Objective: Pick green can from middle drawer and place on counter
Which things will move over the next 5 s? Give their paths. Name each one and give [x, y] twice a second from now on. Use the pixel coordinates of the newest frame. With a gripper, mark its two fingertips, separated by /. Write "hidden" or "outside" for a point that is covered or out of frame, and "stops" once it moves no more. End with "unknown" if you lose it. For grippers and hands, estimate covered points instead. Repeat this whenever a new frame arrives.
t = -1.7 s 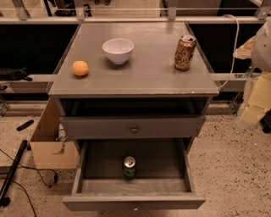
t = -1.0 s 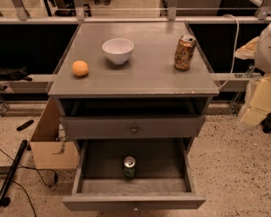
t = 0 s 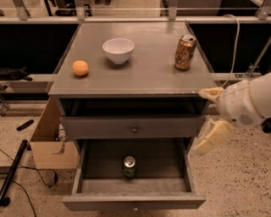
robot gripper: [193, 152]/[199, 92] [176, 161]/[183, 109] [170, 165]/[177, 116] [167, 168]/[174, 121] [162, 176]/[169, 133] [158, 183]/[166, 142] [148, 187]/[159, 150] [138, 187]/[150, 155] [135, 186]/[146, 154] [131, 184]/[143, 154] [127, 178]/[140, 152]

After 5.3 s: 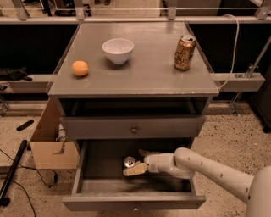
green can: [129, 167] [129, 167] [129, 167] [129, 168] [129, 169] [129, 169] [130, 169] [135, 159] [144, 146] [150, 135] [155, 123]
robot gripper: [123, 172]/[138, 151] [123, 171]/[136, 153] [123, 170]/[133, 156] [124, 168]/[130, 158] [124, 167]/[130, 158] [124, 167]/[130, 158] [124, 166]/[130, 157] [130, 158]/[136, 147] [139, 146]/[145, 131] [146, 136]/[151, 119] [152, 125]/[156, 106]

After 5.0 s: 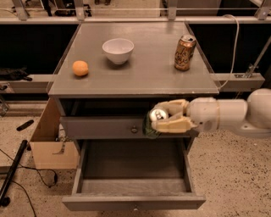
green can: [155, 123] [166, 83] [166, 59] [162, 43] [157, 27] [156, 32] [156, 36] [155, 41] [152, 50] [151, 59] [149, 69]
robot gripper: [152, 125]/[156, 106] [164, 84]/[167, 62] [164, 57]/[167, 36] [159, 38]/[163, 20] [155, 18]/[159, 5] [153, 23]/[158, 10] [152, 27]/[157, 16] [151, 32]/[156, 21] [149, 41]/[153, 32] [147, 49]/[151, 42] [144, 58]/[149, 52]

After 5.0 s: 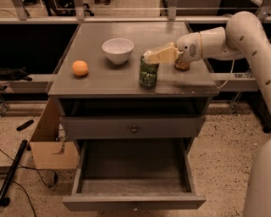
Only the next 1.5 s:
robot gripper: [144, 58]/[149, 52] [144, 59]/[149, 52] [147, 62]/[151, 52] [150, 65]/[155, 52]

